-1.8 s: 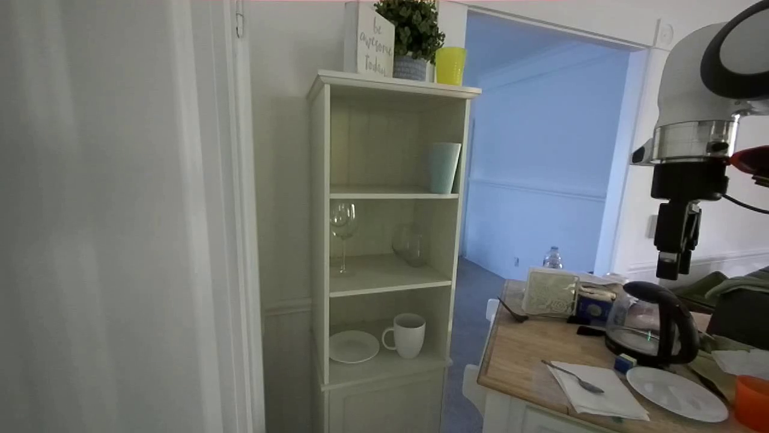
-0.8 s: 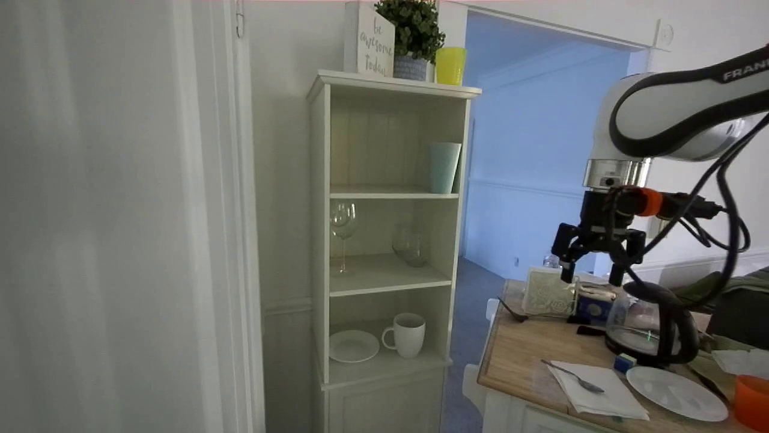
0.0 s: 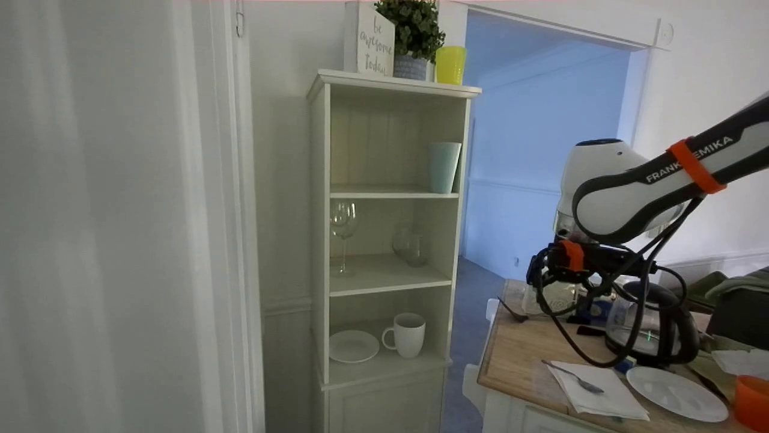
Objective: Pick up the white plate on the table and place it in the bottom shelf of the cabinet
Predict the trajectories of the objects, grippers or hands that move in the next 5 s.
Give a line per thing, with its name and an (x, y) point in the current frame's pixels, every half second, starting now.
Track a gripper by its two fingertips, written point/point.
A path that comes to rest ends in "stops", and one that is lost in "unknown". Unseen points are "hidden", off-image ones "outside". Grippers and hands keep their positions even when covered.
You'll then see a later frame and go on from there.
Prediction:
gripper: (584, 307)/(539, 300) (584, 307)/(540, 300) (604, 316)/(556, 313) (647, 326)/(599, 335) (668, 344)/(625, 360) (680, 360)/(641, 379) (676, 373)/(639, 393) (669, 378)/(634, 399) (669, 377)/(635, 399) (668, 380)/(643, 398) (668, 382)/(644, 400)

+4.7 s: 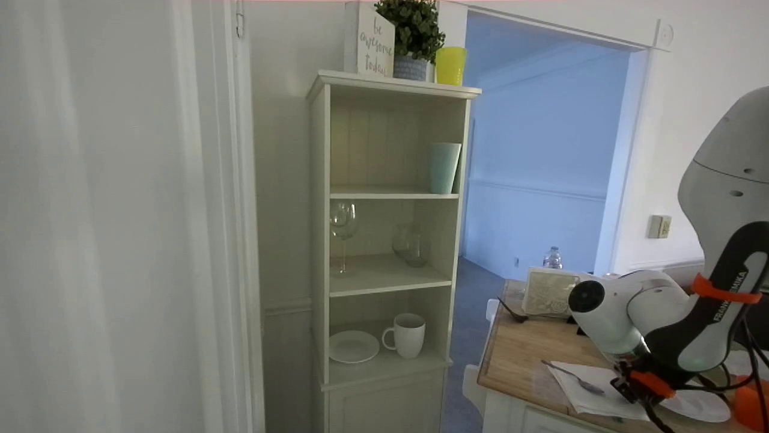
gripper: (668, 381)/(645, 398) (666, 382)/(644, 400) (662, 384)/(643, 398) (651, 394)/(646, 398) (649, 392)/(645, 395) (641, 383)/(637, 386) (636, 368)/(632, 370) (642, 363)/(632, 368) (653, 371)/(635, 382) (654, 380)/(638, 390) (652, 384)/(640, 392)

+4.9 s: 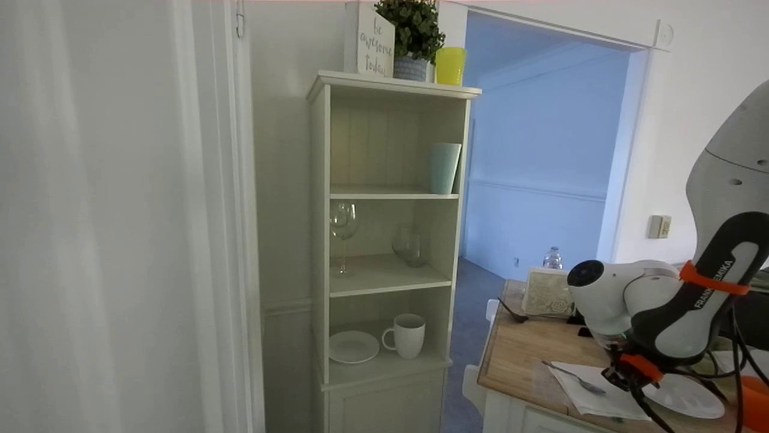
white plate: (674, 391) (675, 391) (676, 391) (677, 391) (682, 390) (688, 386) (678, 381) (663, 374) (635, 349) (577, 328) (531, 329)
gripper: (651, 383)/(638, 391) (652, 385)/(639, 392) (649, 387)/(636, 394) (654, 388)/(642, 396) (659, 387)/(650, 395) (659, 384)/(657, 386) (651, 376)/(650, 377) (636, 368)/(634, 369) (612, 344)/(611, 345) (561, 328)/(560, 330) (518, 342)/(517, 345)

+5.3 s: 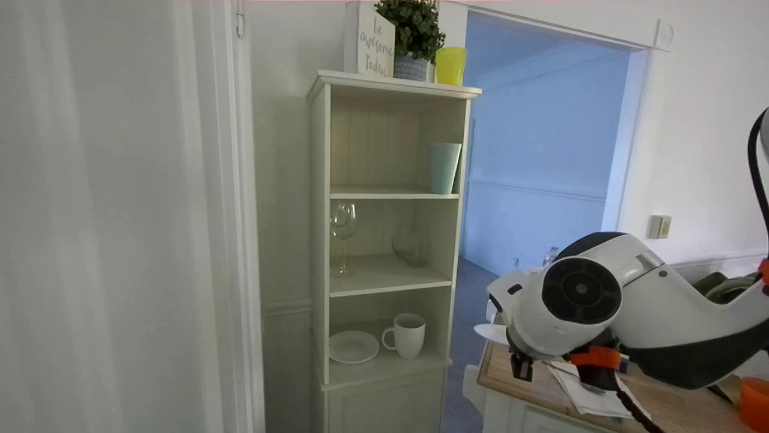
white plate: (508, 336) (508, 336) (467, 325) (420, 332) (393, 334) (380, 335) (375, 334) (373, 332) (363, 330) (358, 331) (355, 334)
gripper: (511, 346)/(511, 348) (511, 346)/(511, 348) (476, 337)/(476, 339) (430, 345)/(431, 347) (402, 347)/(402, 349) (384, 347)/(384, 349) (383, 347)/(384, 349) (379, 344)/(379, 346) (367, 339)/(367, 341) (358, 336)/(358, 337) (353, 343)/(353, 345)

